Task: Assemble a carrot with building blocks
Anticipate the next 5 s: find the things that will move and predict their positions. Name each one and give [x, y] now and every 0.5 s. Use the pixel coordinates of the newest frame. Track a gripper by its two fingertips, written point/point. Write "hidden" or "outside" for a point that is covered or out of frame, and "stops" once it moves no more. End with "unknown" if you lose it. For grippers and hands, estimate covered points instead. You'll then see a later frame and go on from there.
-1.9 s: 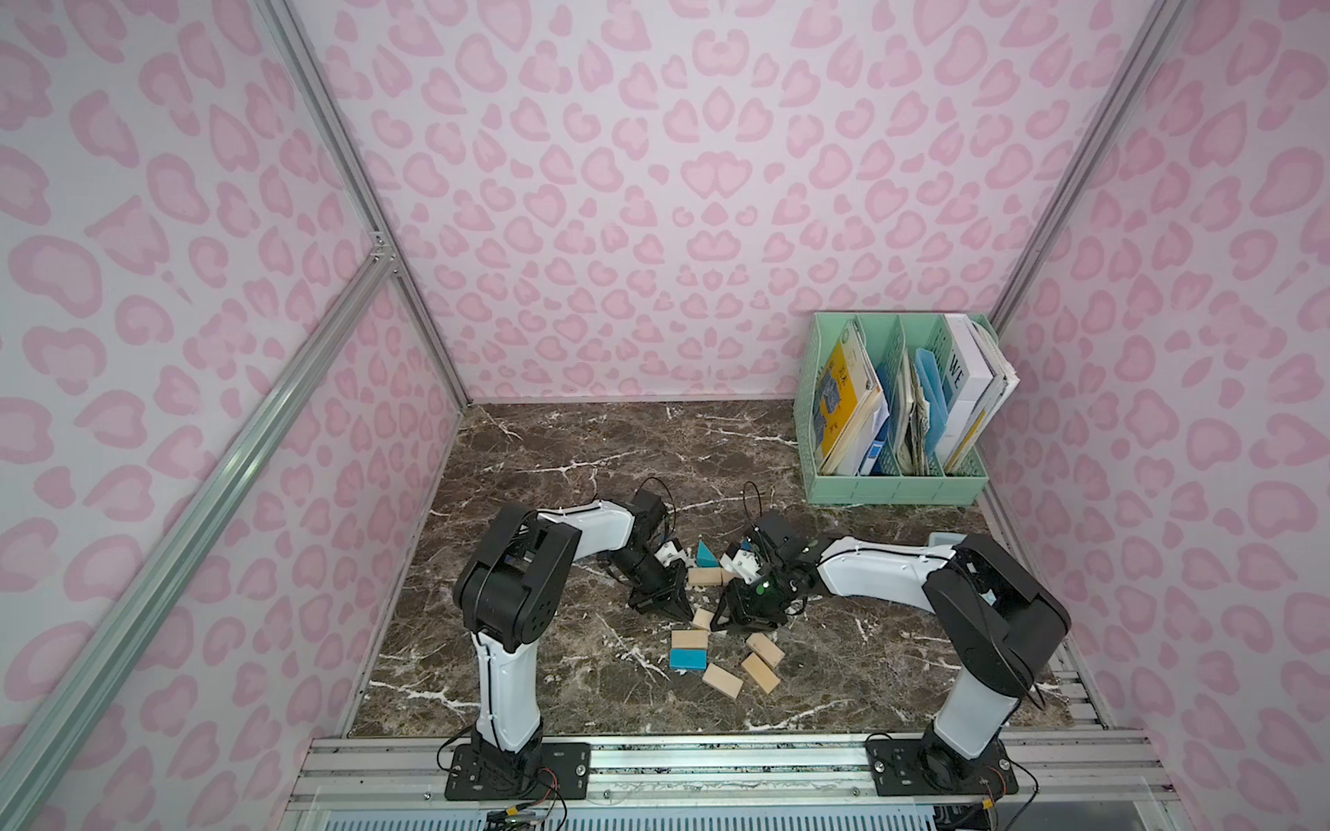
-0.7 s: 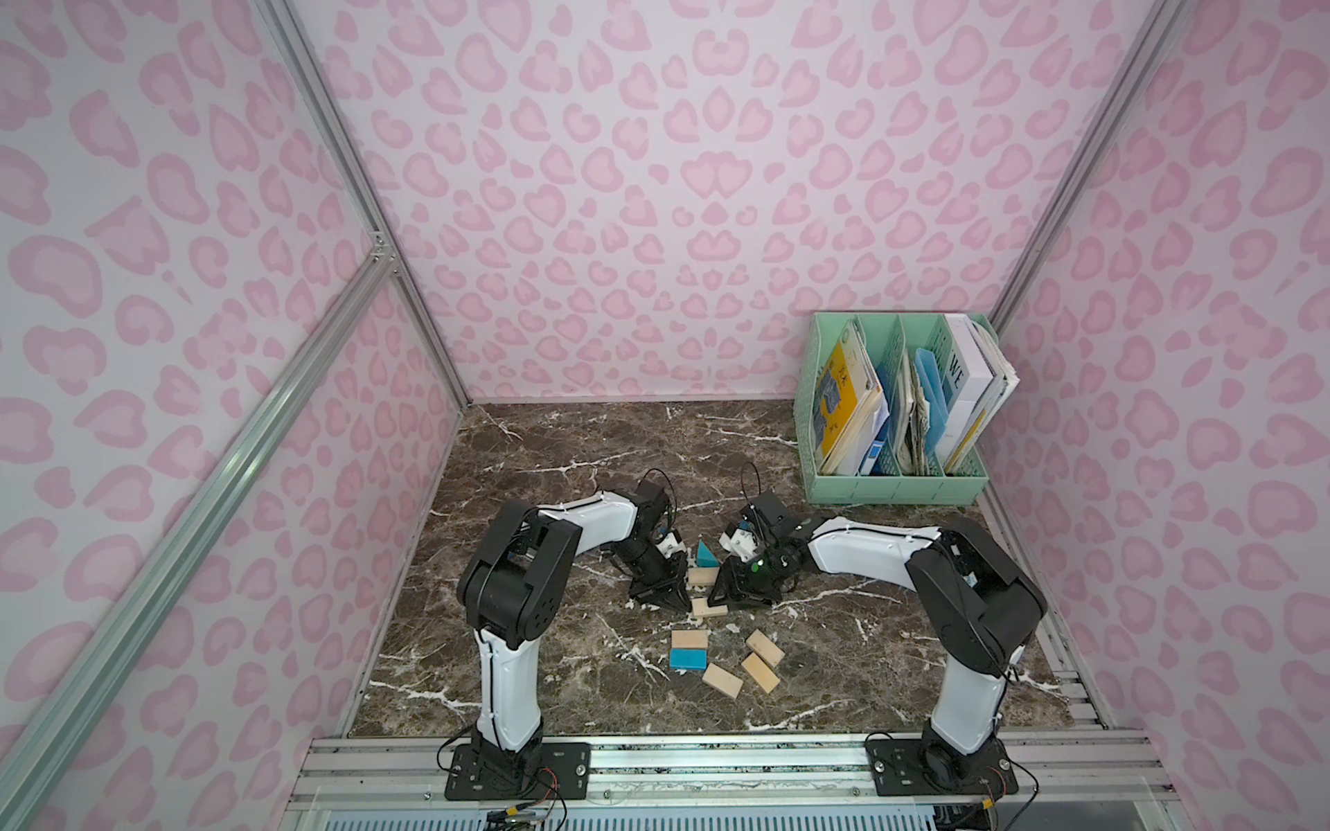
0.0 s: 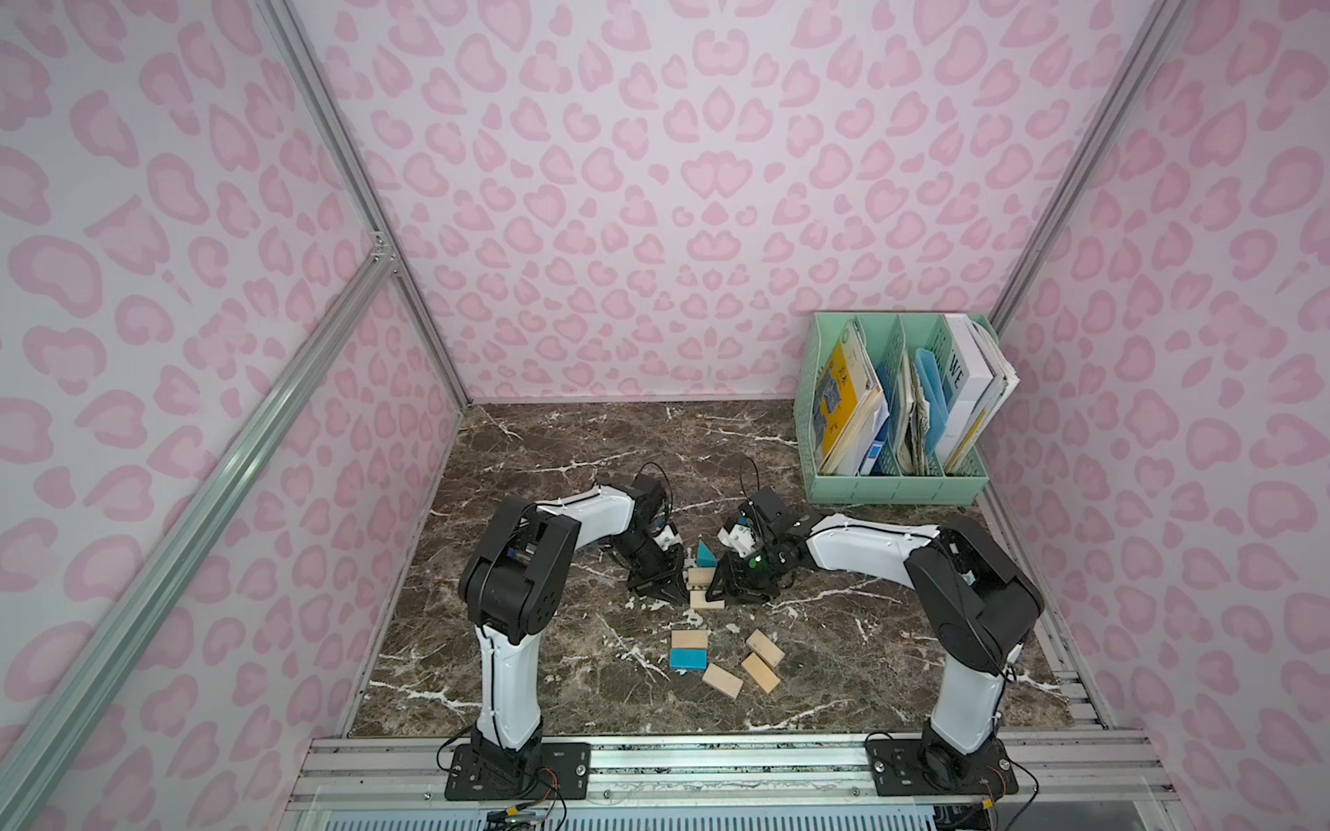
wooden rectangular block: [765, 648] [765, 648] [765, 648] [765, 648] [765, 648] [765, 648] [765, 649] [764, 649] [753, 642] [758, 644] [753, 607]
robot's left gripper: [683, 603]/[689, 601] [683, 600]/[689, 598] [681, 599]/[689, 595] [678, 601]/[688, 597] [672, 601]/[686, 595] [655, 591]/[671, 586] [654, 596]/[670, 591] stops
robot's right gripper: [706, 599]/[723, 602] [705, 597]/[723, 601] [703, 594]/[722, 598] [699, 591]/[723, 596] [701, 592]/[723, 597] [718, 592]/[741, 596] [758, 648]/[797, 660] [743, 645]/[781, 658] [728, 623]/[765, 625] [739, 650]/[776, 643] [729, 612]/[760, 609]

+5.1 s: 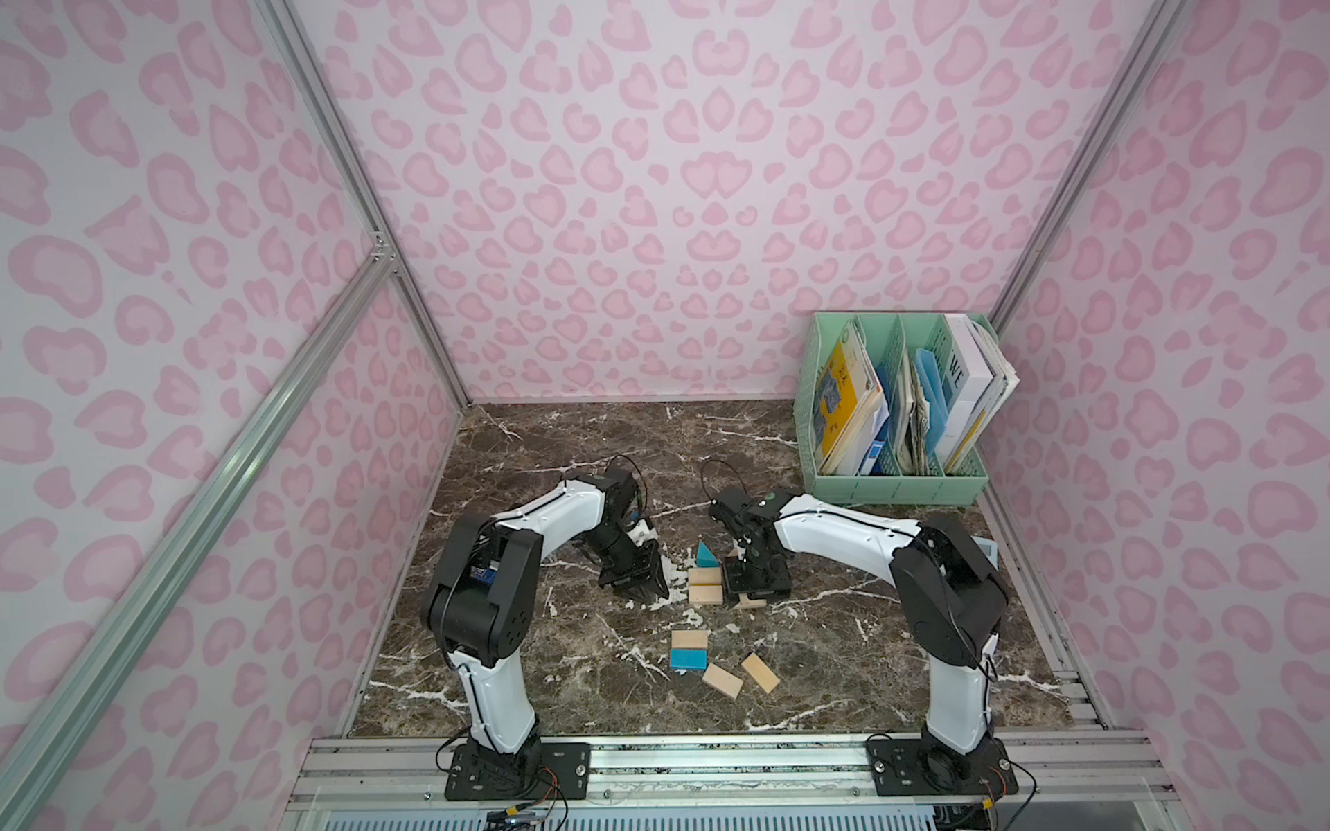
robot's right gripper: [731, 605]/[762, 602] [732, 600]/[762, 596] [724, 596]/[763, 593] [735, 598]/[769, 601] [723, 597]/[750, 606] [716, 595]/[742, 606] [713, 598]/[741, 607] [742, 680]/[785, 692] [736, 666]/[776, 684] [721, 650]/[763, 658] [739, 663]/[772, 662]

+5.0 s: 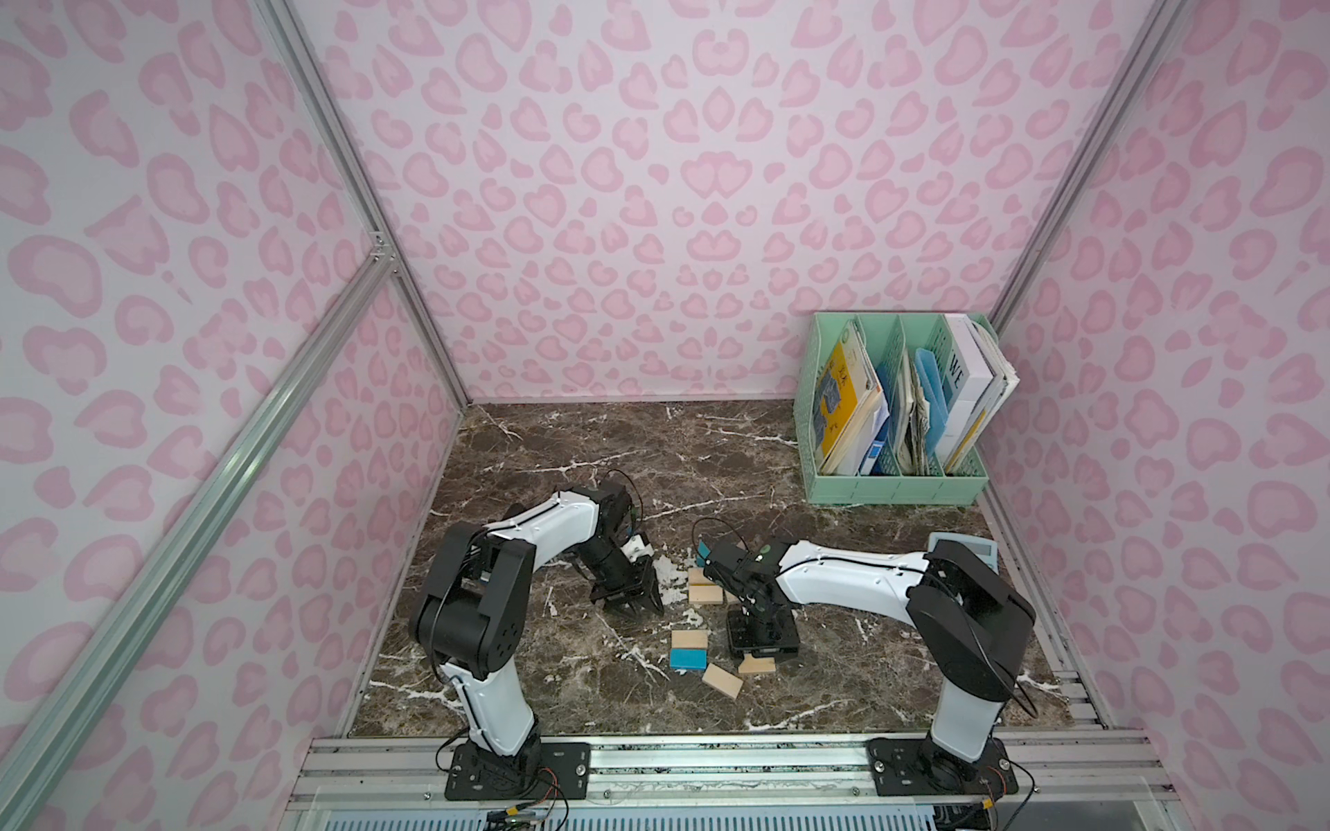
wooden rectangular block: [756, 665] [752, 623] [748, 617] stops
wooden rectangular block: [690, 640] [690, 640] [690, 640] [690, 640] [690, 640] [690, 640] [692, 640] [684, 640] [690, 634] [700, 622] [706, 615]
robot's left gripper: [643, 620]/[662, 614] [644, 618]/[663, 612] [643, 619]/[662, 613] [644, 617]/[663, 610] [644, 615]/[664, 609] [645, 615]/[664, 609] [615, 599]/[634, 589] stops
robot's right gripper: [739, 663]/[772, 662] [735, 623]/[767, 622] [731, 613]/[762, 610] [728, 610]/[759, 608] [724, 610]/[759, 608] [717, 598]/[757, 598] [680, 646]/[724, 641] [660, 641]/[700, 634] [673, 635]/[705, 628] [686, 621]/[719, 614] [687, 618]/[727, 609]

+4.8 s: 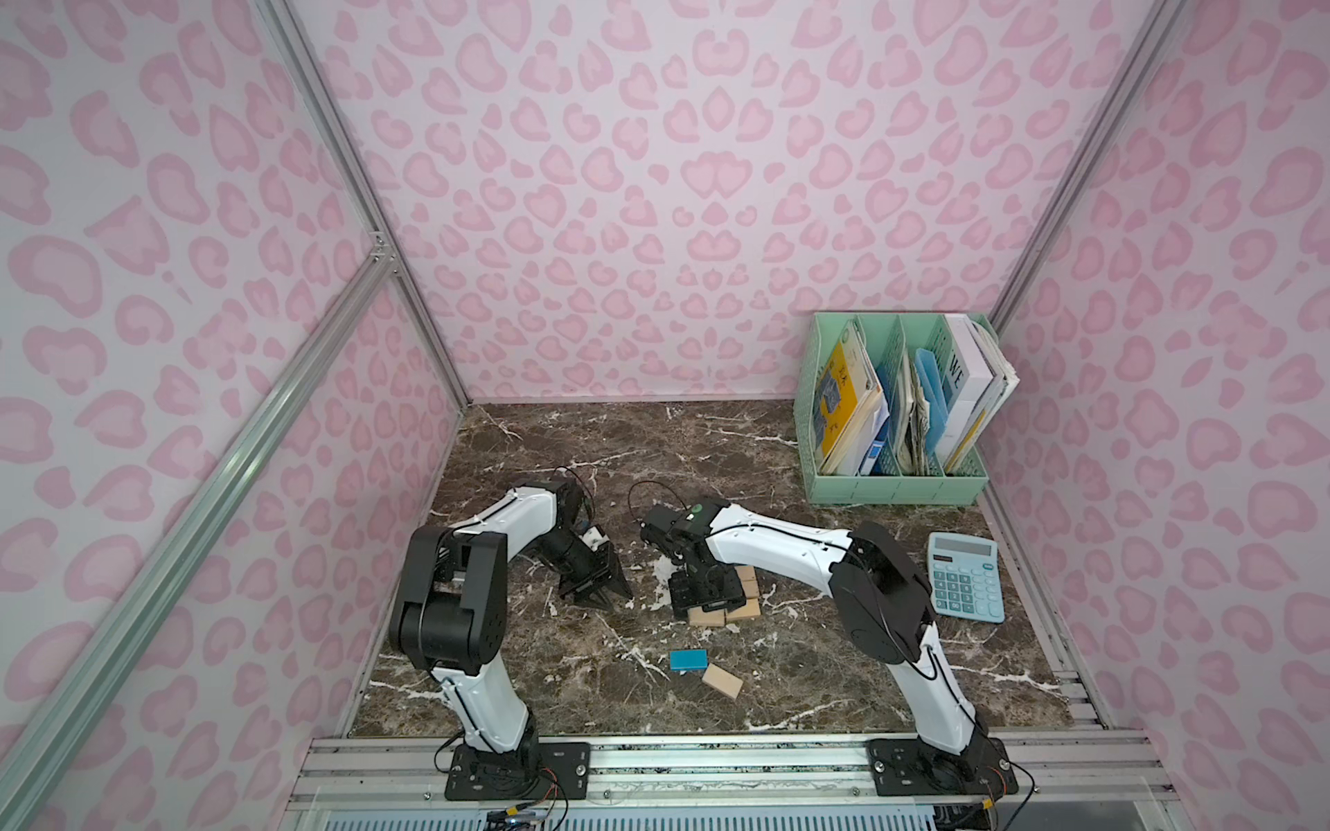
robot's left gripper: [613, 608]/[631, 597] [614, 608]/[632, 597] [614, 609]/[631, 598] [614, 611]/[631, 600] [613, 609]/[631, 598] [615, 607]/[632, 596] [618, 601]/[635, 590] [618, 604]/[634, 593] [618, 604]/[634, 593] [626, 594]/[641, 583] [651, 600]/[652, 599]
robot's right gripper: [688, 618]/[726, 610] [689, 614]/[728, 604] [701, 626]/[705, 625] [696, 636]/[706, 634] [701, 629]/[710, 626] [741, 612]/[754, 611] [744, 629]/[758, 628] [741, 625]/[754, 624] [730, 595]/[744, 595] [763, 563]/[774, 564] [766, 556]/[775, 556]

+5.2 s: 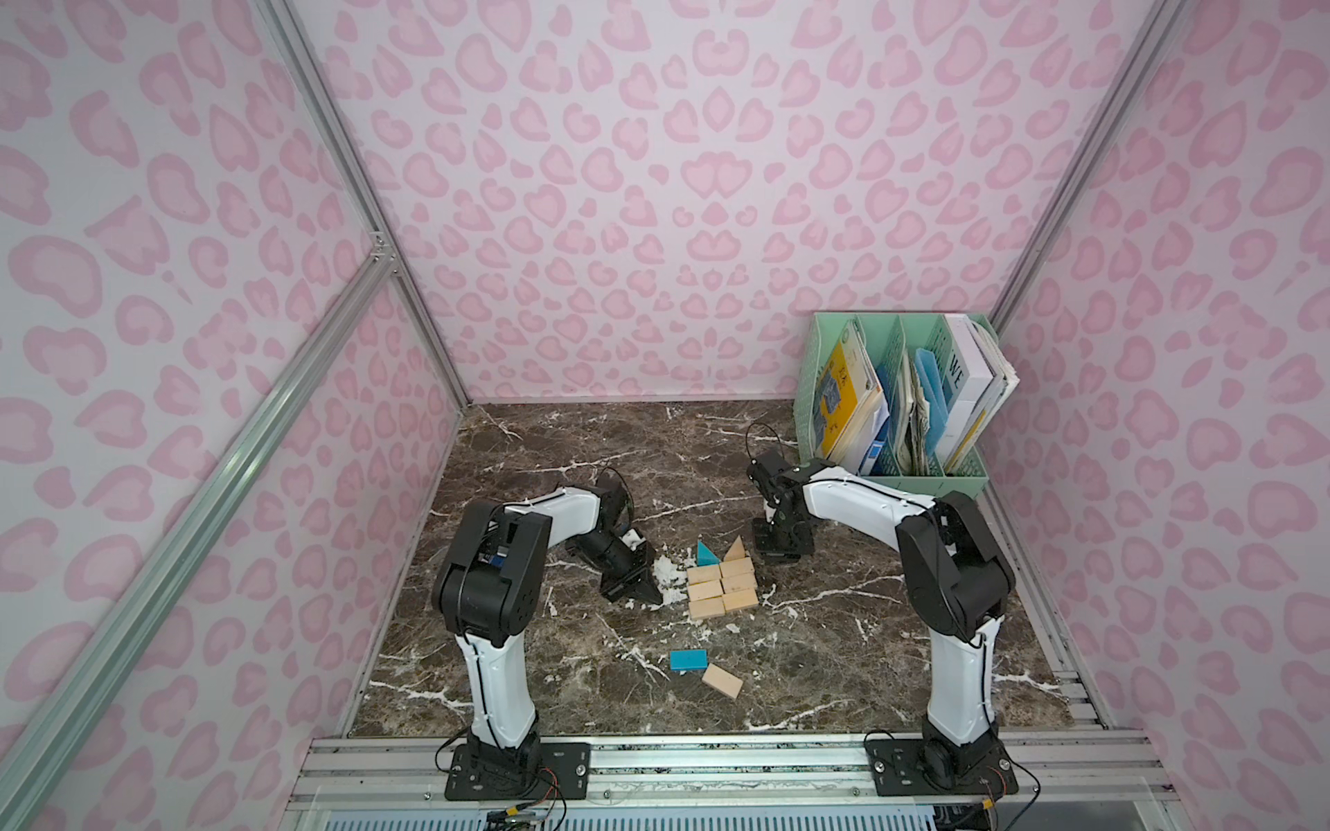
robot's left gripper: [662, 602]/[662, 601] [678, 584]/[678, 584] [682, 582]/[683, 582] [674, 585]/[674, 585] [656, 588]/[657, 588] [653, 592]/[653, 592] [645, 627]/[661, 622] [640, 634]/[656, 628] [614, 608]/[628, 598] stops
robot's right gripper: [765, 562]/[774, 563] [757, 572]/[765, 572] [752, 575]/[760, 575] [759, 576]/[769, 576] [758, 581]/[785, 581] [766, 587]/[790, 587] [735, 636]/[755, 633] [712, 663]/[739, 647] [711, 685]/[732, 660] [716, 675]/[721, 667] [715, 636]/[721, 622]

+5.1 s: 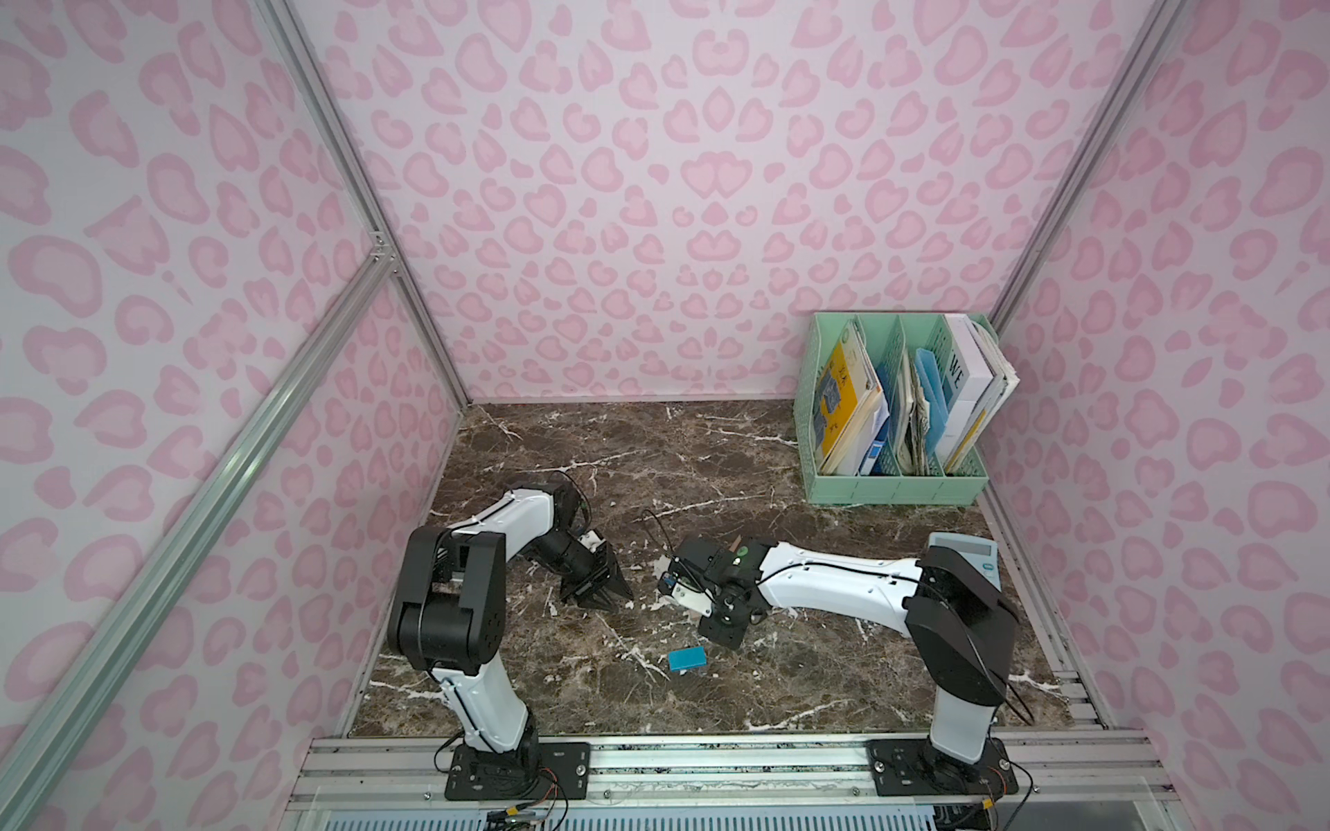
robot's right gripper: [717, 634]/[723, 620] [721, 631]/[729, 605] [740, 645]/[740, 644] [724, 651]/[725, 650] [729, 643]/[730, 643] [726, 635]/[726, 634] [664, 666]/[700, 630] [659, 675]/[700, 650] [659, 672]/[701, 650] [666, 671]/[703, 651] [699, 674]/[731, 663]

